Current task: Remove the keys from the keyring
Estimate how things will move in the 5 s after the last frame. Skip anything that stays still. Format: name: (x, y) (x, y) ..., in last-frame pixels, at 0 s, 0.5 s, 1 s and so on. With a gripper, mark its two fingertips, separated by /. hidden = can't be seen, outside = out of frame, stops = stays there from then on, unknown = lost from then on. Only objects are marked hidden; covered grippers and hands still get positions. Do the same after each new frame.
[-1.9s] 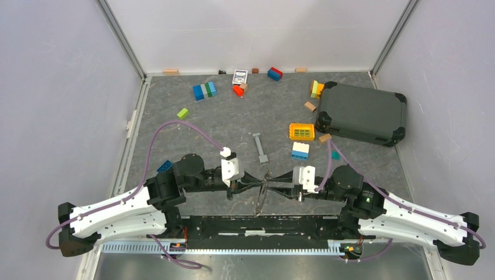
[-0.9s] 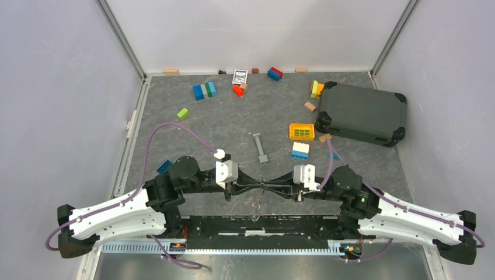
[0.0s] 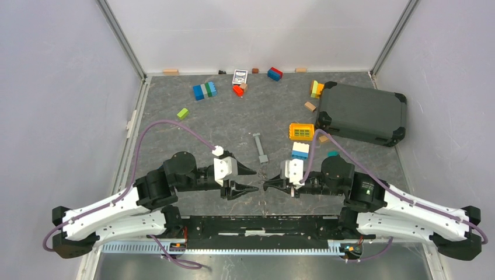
large metal keyring with keys: (264, 197) (263, 197) (261, 197) (261, 198) (260, 198) (258, 196) stops
robot's left gripper: (257, 174)/(259, 188) (258, 178)/(259, 186) (260, 182)/(261, 187) (262, 185)/(262, 189) (262, 188)/(262, 188) (256, 186)/(256, 186) stops

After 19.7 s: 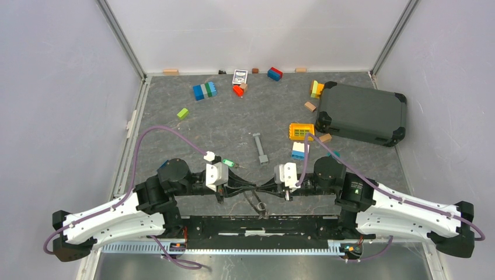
large metal keyring with keys: (255, 201) (258, 199) (255, 201) (256, 199) (257, 200) (258, 199) (259, 197) (261, 194) (264, 193) (260, 193) (258, 188)
robot's left gripper: (256, 187)/(256, 187) (257, 186)/(257, 186) (257, 186)/(257, 186) (257, 186)/(257, 186) (257, 186)/(257, 186) (252, 176)/(253, 194) (257, 176)/(259, 190) (255, 173)/(256, 187) (250, 174)/(253, 187) (229, 167)/(235, 178) (242, 174)/(245, 183)
robot's right gripper: (256, 188)/(256, 188) (258, 189)/(258, 186) (260, 188)/(260, 182) (256, 188)/(256, 182) (254, 187)/(254, 187) (259, 185)/(259, 185) (261, 181)/(261, 181) (264, 180)/(264, 180) (271, 180)/(271, 180) (281, 192)/(281, 192) (271, 184)/(271, 184)

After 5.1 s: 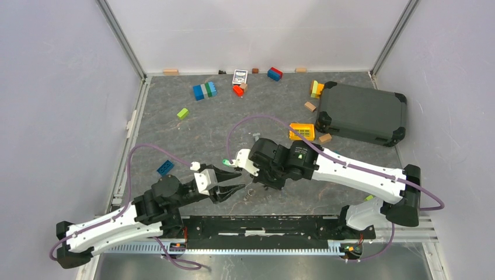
large metal keyring with keys: (258, 187) (259, 195) (262, 196) (263, 196) (256, 199) (251, 199) (251, 197) (254, 199) (251, 201) (248, 199) (248, 195)
robot's left gripper: (243, 175)/(246, 184) (246, 175)/(250, 187) (251, 178)/(253, 188) (256, 185)/(257, 188) (259, 187)/(259, 187) (255, 188)/(255, 188) (252, 187)/(252, 187) stops
robot's right gripper: (270, 183)/(270, 183) (262, 185)/(262, 185) (260, 188)/(260, 188) (259, 188)/(259, 188) (261, 188)/(261, 188) (260, 187)/(260, 178) (255, 186)/(255, 179) (254, 185)/(254, 179) (256, 189)/(255, 182) (254, 189)/(253, 184) (252, 189)/(252, 187)

